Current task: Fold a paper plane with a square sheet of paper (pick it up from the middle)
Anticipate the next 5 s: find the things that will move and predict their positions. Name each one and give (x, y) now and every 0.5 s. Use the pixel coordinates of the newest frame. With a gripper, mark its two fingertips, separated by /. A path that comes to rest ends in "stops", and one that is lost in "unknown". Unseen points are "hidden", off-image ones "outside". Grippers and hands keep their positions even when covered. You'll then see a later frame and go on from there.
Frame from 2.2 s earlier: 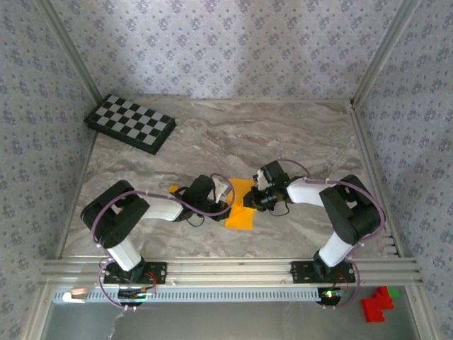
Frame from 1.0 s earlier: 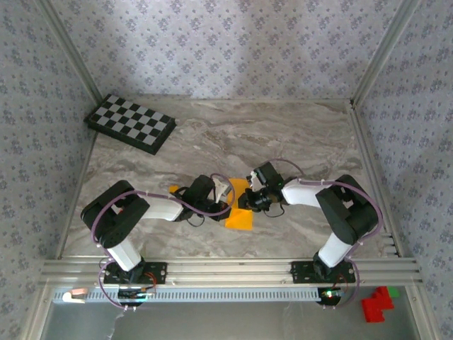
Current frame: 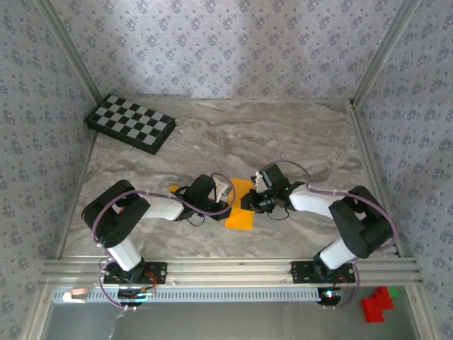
robot's left gripper: (230, 213)/(230, 213) (230, 213)/(230, 213) (230, 213)/(230, 213) (231, 212)/(231, 212) (221, 210)/(226, 212) (231, 220)/(231, 220) (233, 218)/(233, 219) (231, 221)/(231, 221) (228, 224)/(228, 224) (222, 226)/(222, 226) (230, 219)/(230, 219)

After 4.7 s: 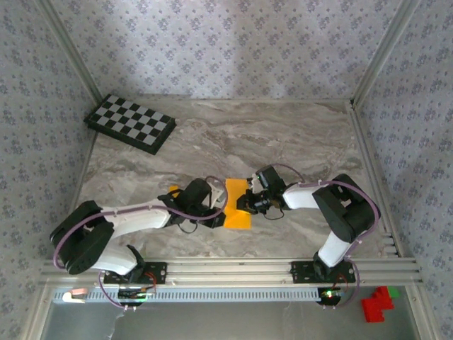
robot's right gripper: (237, 209)/(238, 210) (237, 210)/(238, 210) (236, 209)/(238, 210) (236, 209)/(238, 209) (237, 211)/(239, 211) (231, 216)/(233, 217) (232, 216)/(233, 217) (236, 214)/(237, 214) (242, 210)/(243, 210) (251, 203)/(252, 203) (262, 193)/(264, 194)

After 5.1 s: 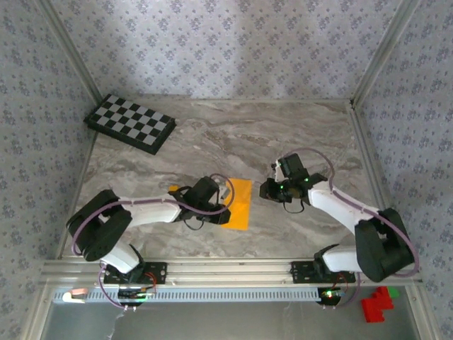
robot's left gripper: (225, 217)/(228, 218) (229, 204)/(231, 204) (223, 204)/(223, 204) (221, 205)/(221, 205) (220, 205)/(220, 205) (220, 205)/(220, 205) (220, 205)/(220, 205) (220, 205)/(220, 205) (220, 205)/(220, 205) (220, 205)/(220, 205) (216, 204)/(221, 204)
robot's right gripper: (261, 194)/(264, 195) (253, 208)/(262, 209) (240, 218)/(249, 219) (236, 223)/(245, 224) (235, 221)/(243, 222) (234, 220)/(242, 221) (229, 216)/(238, 218) (232, 210)/(241, 212) (232, 214)/(240, 216) (236, 218)/(240, 220) (244, 217)/(244, 217)

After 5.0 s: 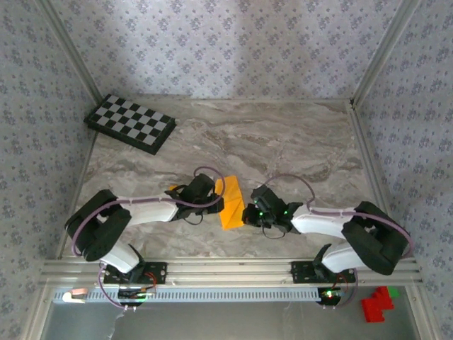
orange sheet of paper: (230, 202) (244, 200) (241, 204) (235, 207) (235, 207) (235, 206) (235, 205) (236, 205) (234, 204) (232, 207) (230, 209)
robot's left gripper: (216, 204)/(221, 204) (195, 183)/(204, 181) (183, 192)/(192, 189) (198, 192)/(205, 189) (217, 187)/(221, 185) (225, 190)/(229, 189) (226, 190)/(230, 188) (226, 190)/(230, 189) (226, 190)/(230, 189) (222, 193)/(226, 192) (223, 196)/(228, 195)
robot's right gripper: (244, 217)/(244, 217) (252, 195)/(252, 195) (238, 221)/(238, 221) (231, 225)/(233, 224) (228, 224)/(230, 223) (229, 222)/(231, 221) (229, 221)/(233, 220) (231, 222)/(235, 220) (227, 221)/(227, 221) (224, 223)/(225, 223) (224, 224)/(224, 223)

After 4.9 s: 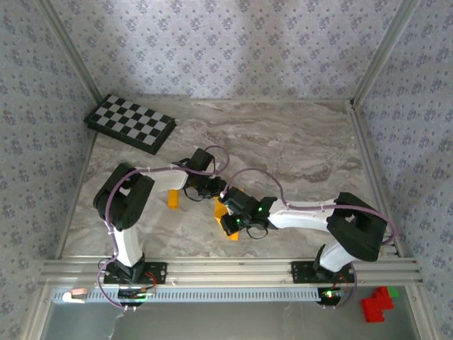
robot's left gripper: (223, 195)/(227, 194) (223, 196)/(228, 195) (223, 196)/(228, 195) (223, 196)/(228, 195) (223, 196)/(228, 195) (223, 196)/(228, 195) (223, 196)/(228, 195) (223, 196)/(228, 195) (220, 193)/(225, 192) (215, 198)/(216, 198) (223, 208)/(223, 208)
robot's right gripper: (224, 224)/(225, 224) (229, 222)/(230, 222) (233, 218)/(233, 218) stops

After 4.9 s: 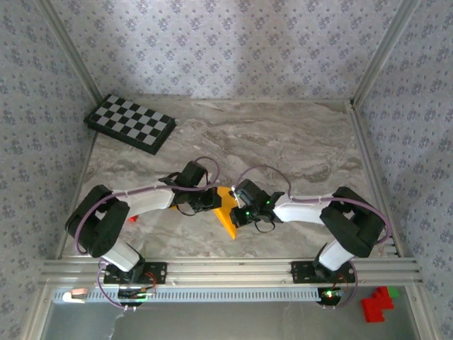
robot's left gripper: (221, 206)/(221, 206) (224, 211)/(224, 211) (221, 214)/(221, 214) (222, 218)/(222, 218) (221, 216)/(221, 216) (220, 214)/(221, 214) (221, 215)/(221, 215) (224, 221)/(224, 221) (225, 220)/(225, 220) (225, 226)/(226, 226) (227, 227)/(228, 226)

